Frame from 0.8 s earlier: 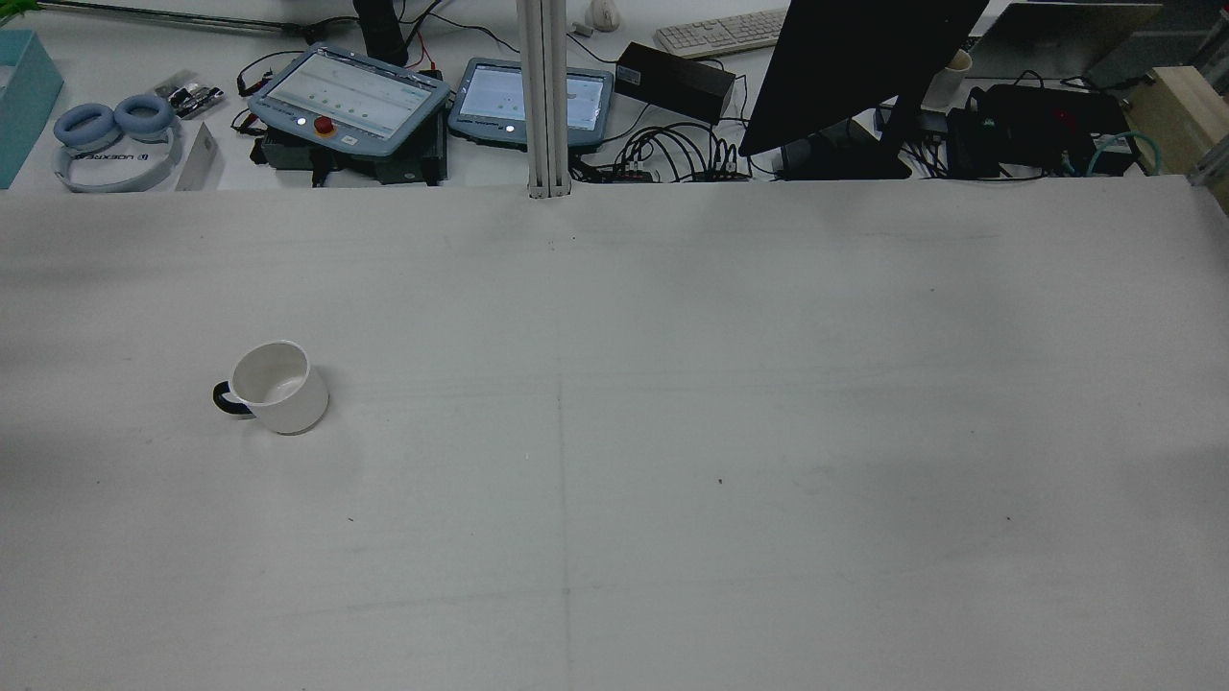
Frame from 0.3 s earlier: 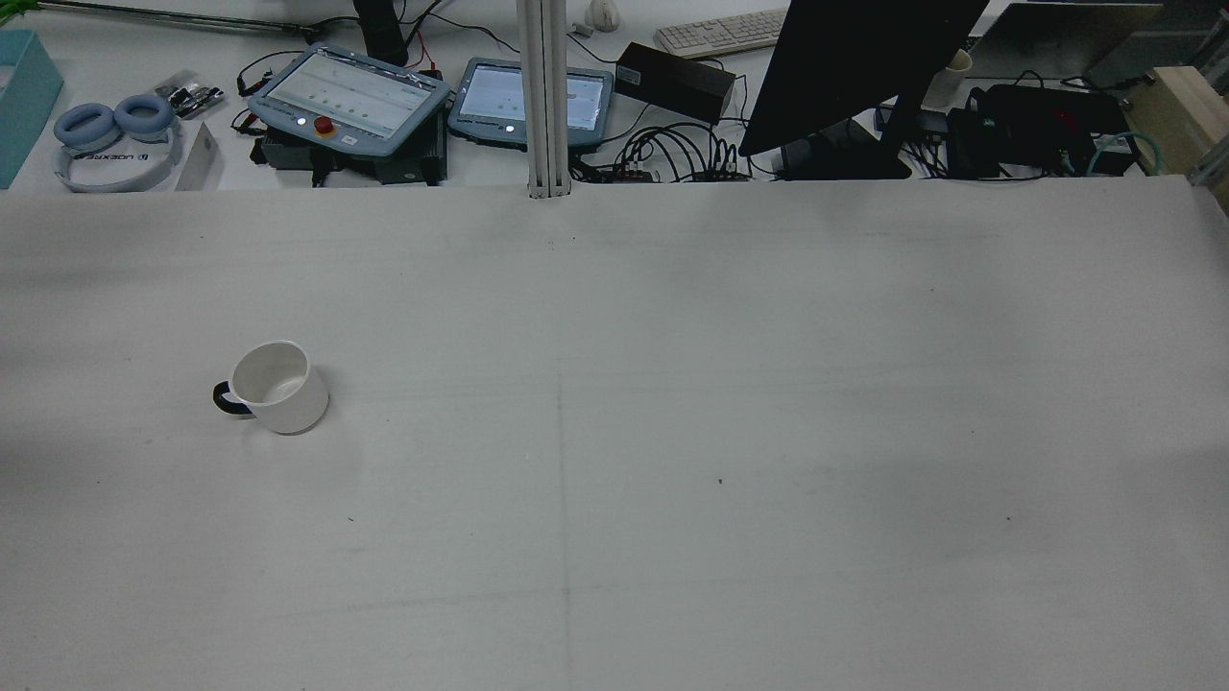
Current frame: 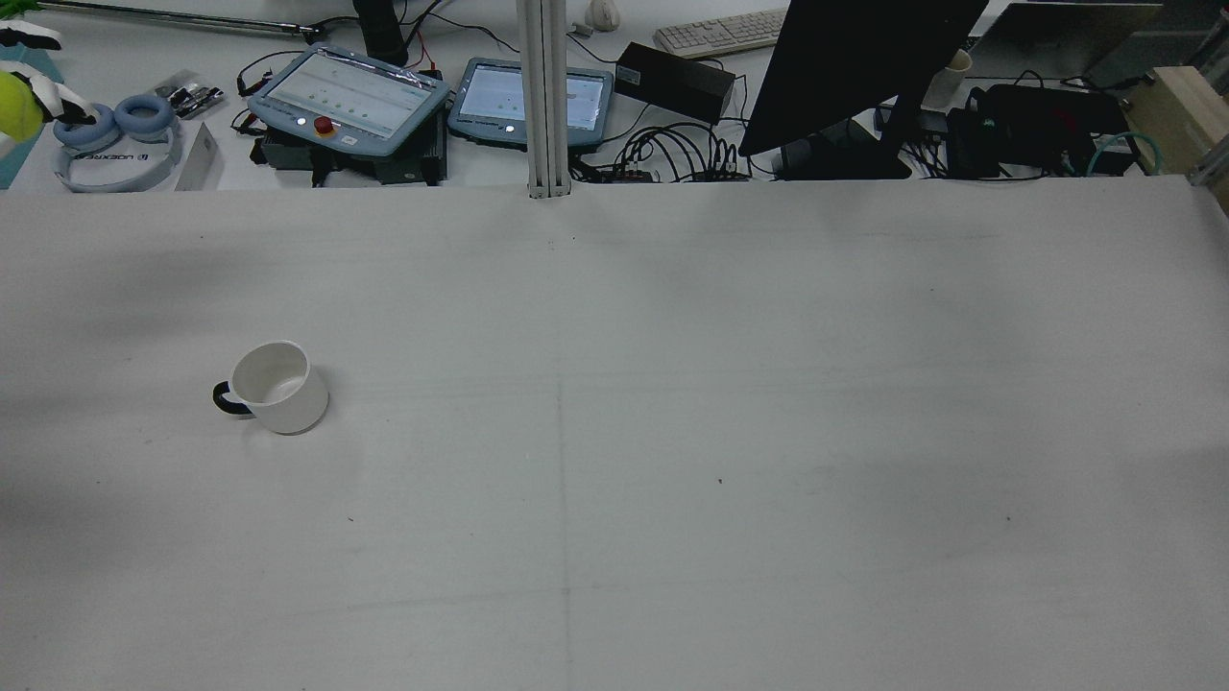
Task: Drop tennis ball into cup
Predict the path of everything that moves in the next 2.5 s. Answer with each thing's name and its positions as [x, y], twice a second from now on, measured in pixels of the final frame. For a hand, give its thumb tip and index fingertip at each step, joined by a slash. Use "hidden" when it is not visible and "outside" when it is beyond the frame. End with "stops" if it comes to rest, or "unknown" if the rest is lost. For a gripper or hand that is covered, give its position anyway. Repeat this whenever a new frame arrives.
yellow tennis ball: [8, 106] [202, 264] [253, 318] [271, 380] stops
robot hand: [12, 142]/[61, 46] [211, 292]/[274, 204] [267, 338]/[325, 244] [238, 342]/[313, 238] [202, 297]/[276, 195] outside

